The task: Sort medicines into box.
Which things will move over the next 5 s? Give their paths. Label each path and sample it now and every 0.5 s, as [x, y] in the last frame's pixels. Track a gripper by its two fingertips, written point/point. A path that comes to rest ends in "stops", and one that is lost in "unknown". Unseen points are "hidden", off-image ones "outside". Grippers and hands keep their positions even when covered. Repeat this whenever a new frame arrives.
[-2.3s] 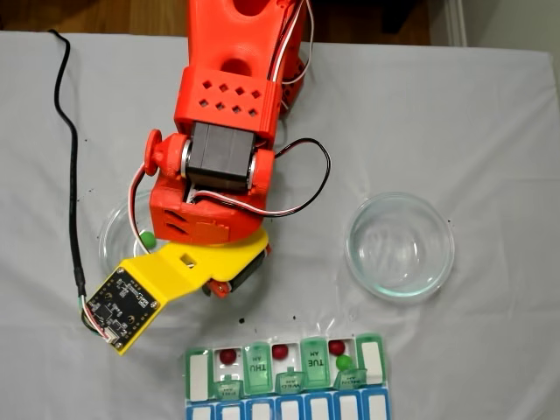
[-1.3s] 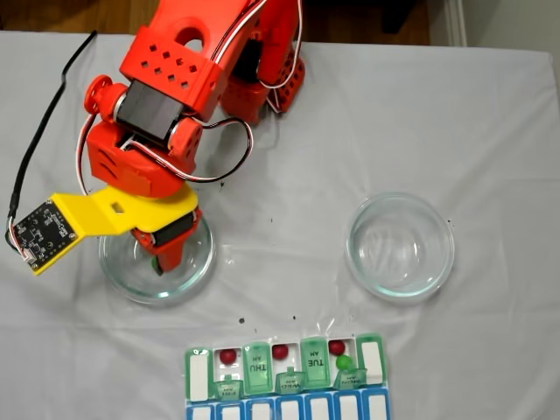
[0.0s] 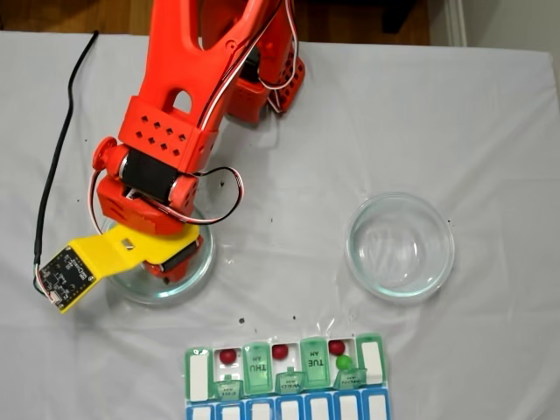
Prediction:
green pill: hidden hidden hidden [192, 275] [268, 316] hidden [289, 363] stops
gripper: [161, 262]/[173, 276] [158, 268]/[165, 276] [169, 258]/[176, 266] [180, 270]/[188, 279] [268, 315]/[275, 324] [272, 343]/[279, 352] [290, 357]/[297, 366] [289, 351]/[309, 377] [227, 300]/[228, 300] [174, 241]/[183, 249] [147, 240]/[163, 260]

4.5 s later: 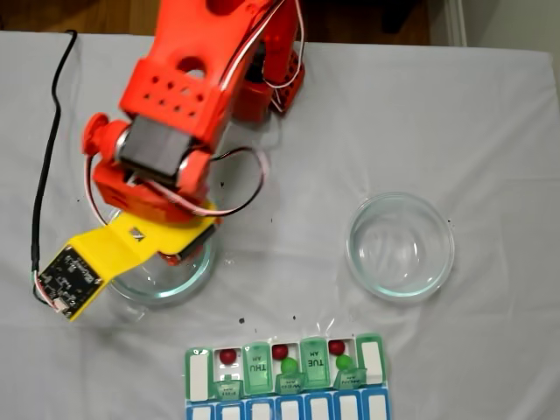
gripper: [174, 241]/[183, 249] [147, 240]/[163, 260] [143, 234]/[162, 258] [144, 224]/[163, 248] [141, 231]/[159, 254] [140, 235]/[156, 254] [142, 237]/[155, 252] [141, 239]/[147, 247] [140, 245]/[145, 253] [189, 279]/[195, 287] [226, 334]/[232, 344]

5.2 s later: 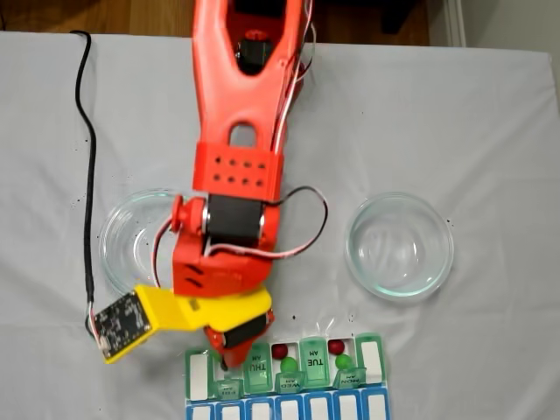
green pill: [223, 354] hidden hidden hidden [233, 372] [233, 372] [233, 372] [233, 372] [233, 372] [233, 372] hidden
green MON pillbox lid: [351, 378] [351, 378] [351, 378] [351, 378] [351, 378] hidden [351, 378] [348, 373] [345, 363] stops
gripper: [226, 348]/[231, 358] [224, 366]/[230, 376] [223, 369]/[233, 386] [224, 360]/[233, 375] [271, 369]/[271, 369] [343, 384]/[343, 384] [360, 386]/[361, 386] [356, 375]/[356, 375] [340, 348]/[340, 348] [337, 326]/[337, 326] [322, 367]/[322, 367]

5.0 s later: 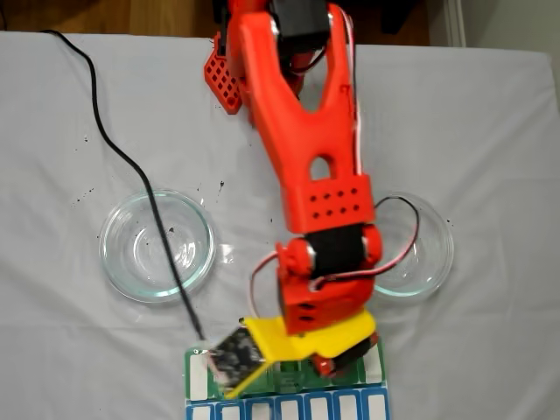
green WED pillbox lid: [290, 382] [290, 382] [288, 375] [287, 368] stops
green FRI pillbox lid: [228, 391] [228, 391] [228, 391] [228, 391] [228, 391] [228, 391] [228, 391] [228, 391] hidden hidden [228, 372]
gripper: [322, 367]/[322, 367] [298, 398]/[298, 398] [290, 379]/[290, 380] [285, 365]/[286, 365] [292, 345]/[292, 345] [274, 344]/[274, 344] [276, 383]/[276, 384] [233, 397]/[233, 397] [227, 406]/[227, 406] [234, 386]/[234, 386] [233, 363]/[233, 363]

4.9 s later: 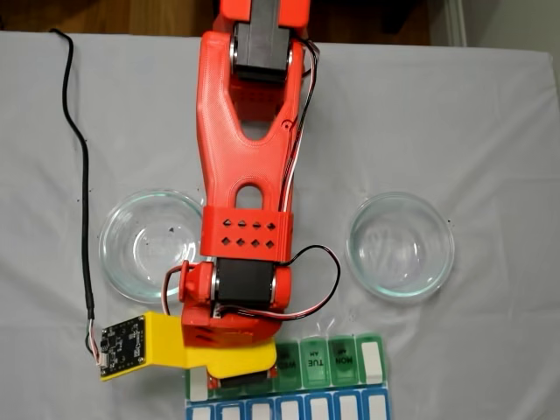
gripper: [236, 364]/[236, 364] [216, 361]/[216, 361] [242, 341]/[242, 341] [245, 317]/[245, 317] [253, 294]/[253, 294] [245, 324]/[245, 324] [216, 321]/[216, 321] [266, 233]/[266, 233] [270, 189]/[270, 189] [262, 180]/[283, 213] [262, 180]/[271, 195]

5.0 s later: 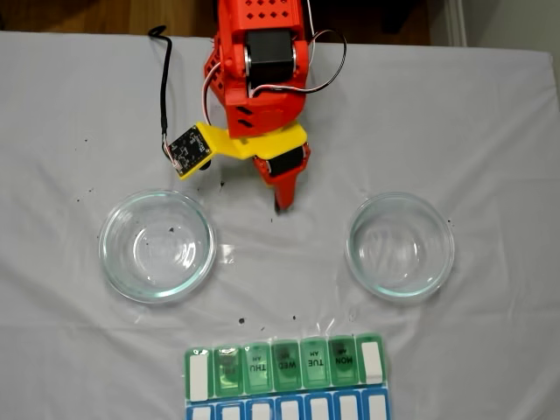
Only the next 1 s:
gripper: [262, 180]/[271, 195] [262, 179]/[264, 183] [262, 179]/[263, 181]

